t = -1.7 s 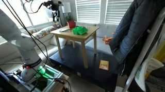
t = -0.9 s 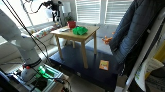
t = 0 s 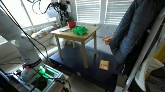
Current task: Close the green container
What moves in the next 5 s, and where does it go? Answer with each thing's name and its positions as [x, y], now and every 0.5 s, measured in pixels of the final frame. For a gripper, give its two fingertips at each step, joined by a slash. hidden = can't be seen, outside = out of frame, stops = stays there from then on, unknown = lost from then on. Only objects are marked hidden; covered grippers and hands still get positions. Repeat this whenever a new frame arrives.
gripper: [67, 22]/[63, 21] [74, 26]/[70, 23] [77, 28]/[71, 25] [78, 29]/[72, 25] [82, 31]/[78, 27] [86, 32]/[81, 28] [85, 34]/[81, 29] [85, 34]/[81, 28] [84, 34]/[81, 28] [84, 33]/[81, 27] [84, 32]/[81, 25]

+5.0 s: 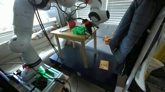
gripper: [84, 32]/[81, 25] [84, 30]/[81, 23] [84, 28]/[81, 21] [83, 26]/[80, 19] [82, 24]/[79, 17] [81, 23]/[78, 17] [84, 26]/[81, 20] [85, 29]/[82, 23] [86, 31]/[83, 25] [86, 32]/[82, 26] [85, 33]/[81, 27]

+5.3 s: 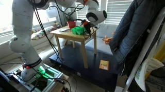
green plastic container: [78, 31] [78, 30] [78, 30] [77, 30] [77, 30] [77, 30] [76, 29] [76, 29] [75, 29] [75, 28] [74, 28]
gripper: [84, 32]/[81, 26] [83, 32]/[80, 26] [83, 33]/[80, 27] [82, 32]/[80, 26] [82, 31]/[80, 24] [81, 29]/[79, 22] [81, 27]/[79, 20] [81, 26]/[79, 19] [80, 25]/[78, 18] [78, 23]/[77, 16] [76, 22]/[75, 15]

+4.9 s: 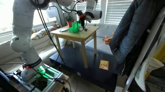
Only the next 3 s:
gripper: [77, 22]/[75, 15] [75, 21]/[73, 14] [73, 21]/[71, 14] [73, 22]/[71, 15] [72, 19]/[68, 13] [74, 16]/[68, 12] [77, 13]/[70, 12]

